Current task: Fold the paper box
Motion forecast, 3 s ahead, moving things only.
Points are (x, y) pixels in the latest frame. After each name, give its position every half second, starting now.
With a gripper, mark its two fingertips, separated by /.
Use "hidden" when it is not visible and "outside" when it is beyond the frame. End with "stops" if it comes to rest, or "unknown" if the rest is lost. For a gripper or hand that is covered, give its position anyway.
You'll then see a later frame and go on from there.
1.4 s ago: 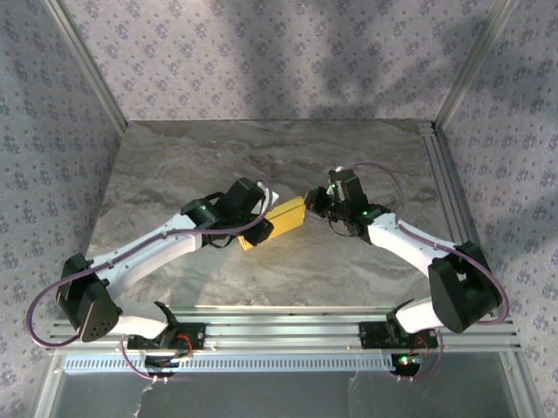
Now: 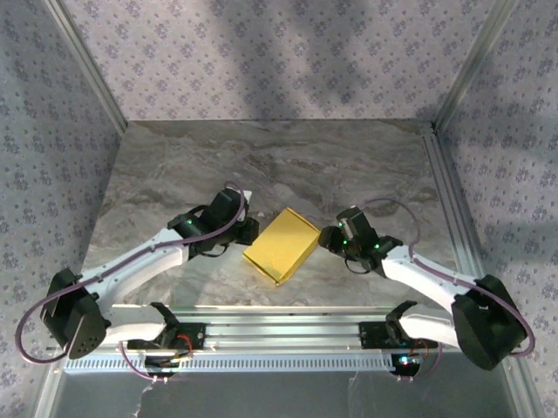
yellow paper box: (282, 246) (281, 245) (277, 235) (262, 207) (252, 197) stops
robot's left gripper: (249, 227)/(255, 228) (246, 234)/(251, 234) (257, 226)/(260, 226) (253, 188)/(262, 188) (209, 176)/(238, 172) (154, 217)/(188, 211) (149, 214)/(180, 209)
robot's right gripper: (323, 238)/(334, 243) (295, 252)/(308, 261) (286, 247)/(295, 254) (270, 212)/(278, 221) (315, 179)/(337, 194) (383, 218)/(415, 227) (381, 206)/(412, 211)

